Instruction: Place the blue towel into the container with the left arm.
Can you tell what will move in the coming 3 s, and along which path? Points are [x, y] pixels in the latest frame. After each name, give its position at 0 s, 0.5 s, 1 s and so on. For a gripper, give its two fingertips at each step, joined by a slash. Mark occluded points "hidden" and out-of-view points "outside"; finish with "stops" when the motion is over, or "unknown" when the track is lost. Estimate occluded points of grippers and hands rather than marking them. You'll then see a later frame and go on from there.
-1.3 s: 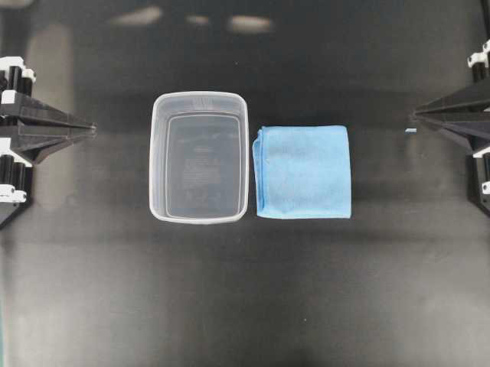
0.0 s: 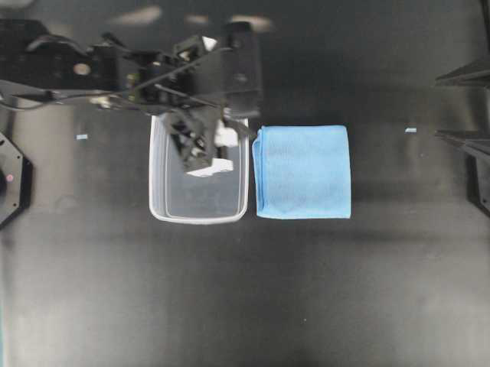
blue towel: [302, 172] [302, 172] [297, 168] [288, 161] [278, 153] [243, 144] [214, 138]
left gripper: [245, 98]/[255, 136] [271, 122]/[275, 159] [267, 133]/[269, 164] [244, 137]/[245, 159] [221, 141]/[222, 153] [186, 139]/[187, 147] [162, 135]/[163, 143]
right gripper: [436, 80]/[435, 134] [451, 75]/[451, 128] [457, 73]/[458, 126] stops

